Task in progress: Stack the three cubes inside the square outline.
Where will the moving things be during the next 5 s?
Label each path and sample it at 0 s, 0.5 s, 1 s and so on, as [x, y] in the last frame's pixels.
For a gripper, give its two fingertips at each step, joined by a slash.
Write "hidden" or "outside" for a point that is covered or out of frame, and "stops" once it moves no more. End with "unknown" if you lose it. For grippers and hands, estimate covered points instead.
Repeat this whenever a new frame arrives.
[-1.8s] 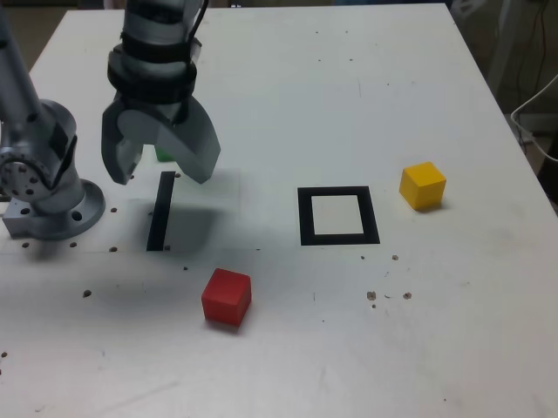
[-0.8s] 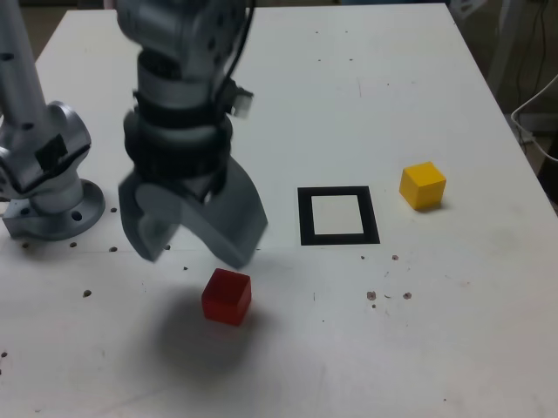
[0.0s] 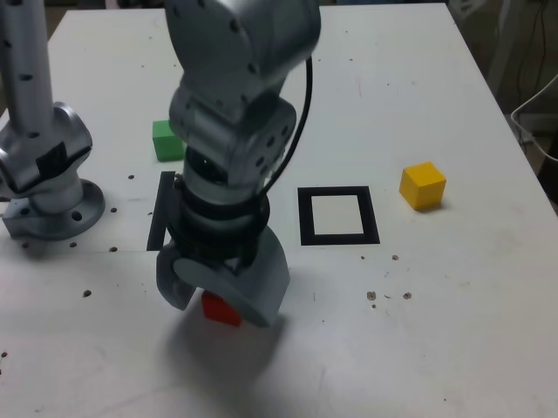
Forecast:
red cube: [227, 297] [233, 289] [240, 280] [254, 266] [298, 228] [335, 198] [340, 200] [338, 203] [337, 206] stops
gripper: [263, 321]/[197, 294] [232, 299]/[212, 294] [218, 294]/[210, 292] [248, 263]/[239, 260] [309, 213]/[300, 212] [329, 199]/[321, 199] [335, 202]/[326, 201] [333, 206]/[317, 204] [385, 209]/[312, 198] [400, 184]/[324, 175] [442, 158]/[361, 145]

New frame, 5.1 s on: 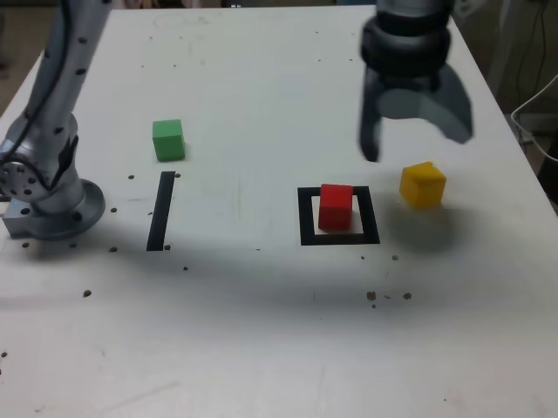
yellow cube: [423, 185] [425, 186] [427, 187] [420, 177] [407, 159] [385, 157] [356, 167] [328, 177] [336, 179] [332, 183] [332, 184]
gripper: [458, 157]/[377, 148] [464, 173]/[392, 178] [460, 194]/[407, 201] [434, 194]/[412, 198] [422, 186]/[414, 188] [347, 142]/[338, 142] [321, 171]/[312, 170] [323, 185]/[314, 184] [332, 188]/[323, 187] [385, 192]/[313, 189] [388, 186]/[311, 183]

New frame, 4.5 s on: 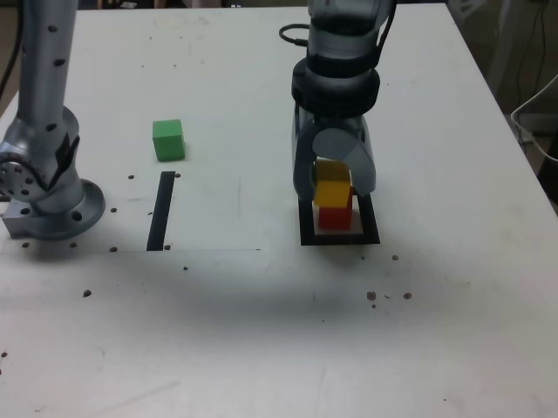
green cube: [168, 140] [168, 140] [168, 140] [168, 140] [168, 140] [168, 140] [169, 140] [169, 140] [167, 139] [183, 125] [213, 103]
gripper: [385, 192]/[313, 189] [388, 186]/[311, 183] [376, 147]/[296, 150] [287, 127]/[212, 116] [224, 112]/[155, 100] [201, 124]/[137, 117] [193, 141]/[147, 136] [180, 145]/[154, 143] [160, 138]/[152, 138] [175, 129]/[168, 128] [207, 97]/[200, 96]

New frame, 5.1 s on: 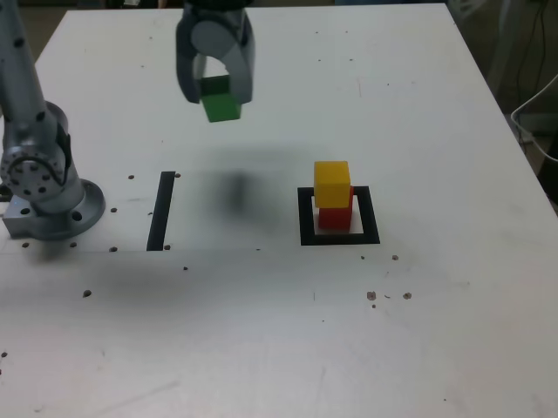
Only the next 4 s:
green cube: [220, 98] [267, 109] [315, 120] [324, 135] [327, 147] [329, 154] [335, 160] stops
gripper: [218, 96]/[210, 95] [275, 93]/[267, 92] [307, 116]/[300, 116] [319, 131]/[312, 130] [322, 143]/[312, 142] [357, 156]/[312, 148] [390, 160]/[310, 146] [381, 144]/[298, 131] [359, 143]/[272, 133]

